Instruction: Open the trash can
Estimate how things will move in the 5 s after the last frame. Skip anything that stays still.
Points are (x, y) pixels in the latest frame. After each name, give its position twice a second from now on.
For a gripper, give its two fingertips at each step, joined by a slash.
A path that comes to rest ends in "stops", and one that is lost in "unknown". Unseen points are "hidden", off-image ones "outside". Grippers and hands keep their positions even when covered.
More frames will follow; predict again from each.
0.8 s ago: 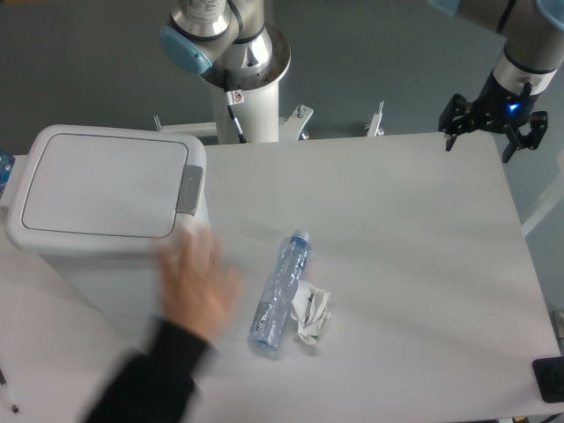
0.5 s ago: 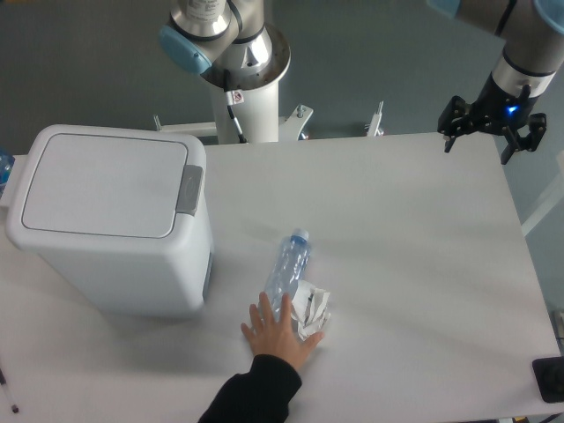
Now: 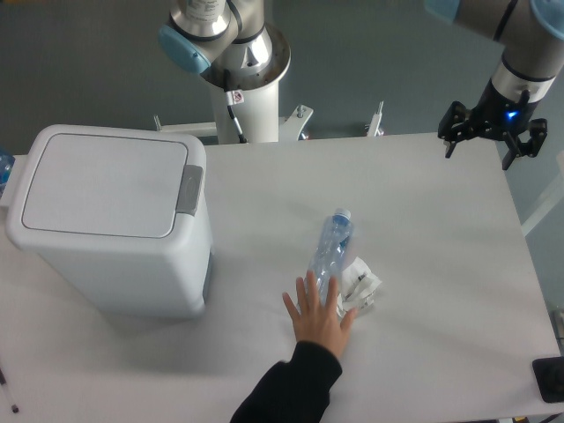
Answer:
gripper: (503, 165)/(450, 154) (500, 167)/(447, 160) (457, 182)/(401, 177) (400, 200)/(342, 194) (346, 226)/(284, 215) (287, 195)/(224, 187) (266, 197)/(204, 188) (267, 197)/(204, 188) (262, 197)/(200, 189) (261, 201)/(200, 192) (259, 203)/(199, 194)

